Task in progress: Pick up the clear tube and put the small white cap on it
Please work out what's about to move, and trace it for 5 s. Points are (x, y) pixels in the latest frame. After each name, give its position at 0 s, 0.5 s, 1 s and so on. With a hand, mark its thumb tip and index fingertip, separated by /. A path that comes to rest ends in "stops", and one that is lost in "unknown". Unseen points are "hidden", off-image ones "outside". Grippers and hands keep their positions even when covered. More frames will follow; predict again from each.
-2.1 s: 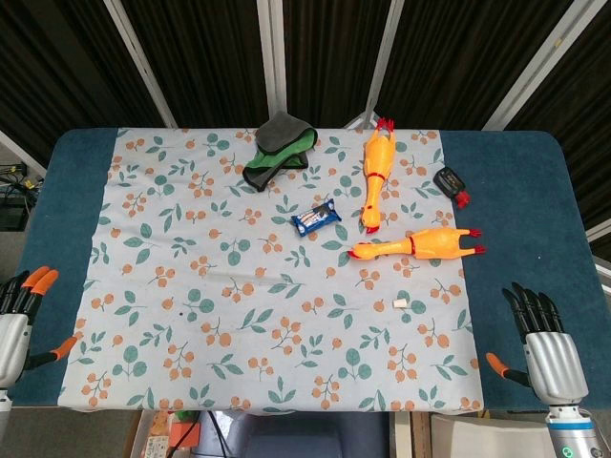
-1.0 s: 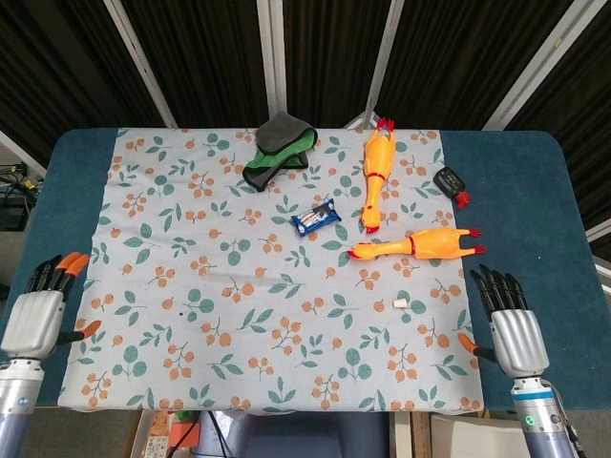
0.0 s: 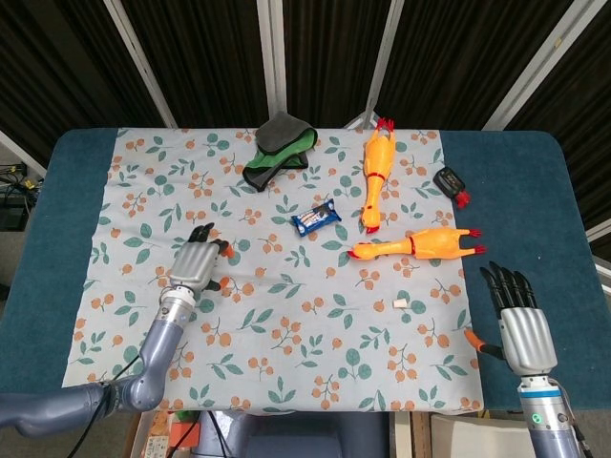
clear tube: (244, 280) (244, 280) (245, 279) (248, 277) (258, 271) (255, 259) (247, 249) (243, 245) stops
left robot hand: (226, 282)/(230, 253) (236, 285)/(238, 265) (239, 285)/(243, 268) (243, 282)/(246, 268) (252, 276)/(255, 264) (247, 265)/(250, 253) (237, 254)/(239, 243) (232, 250)/(234, 239) stops
right robot hand: (466, 330)/(481, 267) (465, 331)/(480, 267) (464, 331)/(479, 267) (463, 331)/(479, 267) (462, 331)/(478, 268) (453, 328)/(467, 265) (423, 323)/(425, 274) (404, 318)/(401, 285) (401, 314)/(399, 290) (400, 310)/(398, 293) (403, 309)/(401, 296)

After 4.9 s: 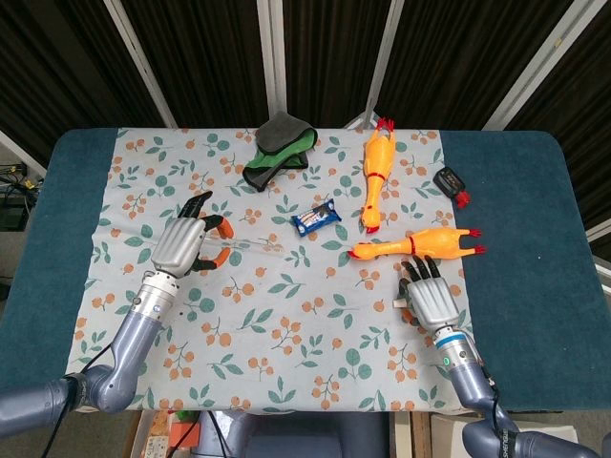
clear tube: (241, 243) (241, 244) (241, 246) (256, 247) (274, 240) (275, 240) (277, 242) (280, 246) (280, 245) (282, 246) (286, 247)
small white cap: (400, 303) (400, 303) (398, 298) (402, 262) (400, 234) (371, 231) (356, 238) (353, 230) (342, 228) (340, 228) (338, 232)
left robot hand: (228, 248)/(231, 238) (228, 249)/(230, 239) (229, 250)/(231, 239) (247, 253)/(248, 242) (267, 249)/(267, 238) (270, 248)/(269, 238) (272, 250)/(271, 240) (275, 253)/(274, 243) (275, 252)/(273, 242) (277, 253)/(275, 244) (280, 256)/(278, 246)
right robot hand: (403, 309)/(401, 296) (404, 308)/(403, 297) (401, 303)/(402, 290) (407, 268)/(408, 256) (406, 239)/(405, 226) (380, 237)/(374, 222) (365, 243)/(357, 227) (362, 236)/(355, 221) (351, 235)/(344, 219) (348, 234)/(341, 220) (347, 238)/(340, 222)

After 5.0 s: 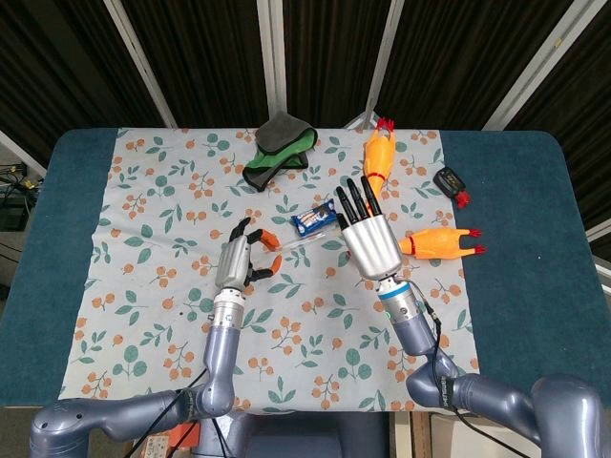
clear tube: (286, 247) (287, 248) (290, 250) (292, 251) (293, 250) (294, 250) (295, 250) (293, 248) (284, 260) (274, 281) (267, 284)
small white cap: (338, 232) (335, 235) (335, 235) (337, 236) (335, 237) (334, 239) (334, 239) (334, 241) (324, 254) (317, 281) (307, 287)
left robot hand: (280, 256)/(278, 246) (282, 257)/(280, 248) (284, 259)/(283, 250) (285, 260)/(284, 250) (287, 258)/(285, 249) (288, 258)/(287, 248) (291, 258)/(288, 248) (289, 255)/(287, 245) (274, 266)/(273, 256) (268, 286)/(269, 276) (247, 286)/(245, 254)
right robot hand: (347, 238)/(340, 222) (344, 239)/(338, 225) (344, 239)/(339, 225) (346, 240)/(341, 225) (343, 242)/(338, 227) (341, 244)/(335, 229) (341, 245)/(334, 230) (346, 249)/(323, 204) (366, 249)/(347, 200) (376, 247)/(358, 196) (385, 250)/(370, 199)

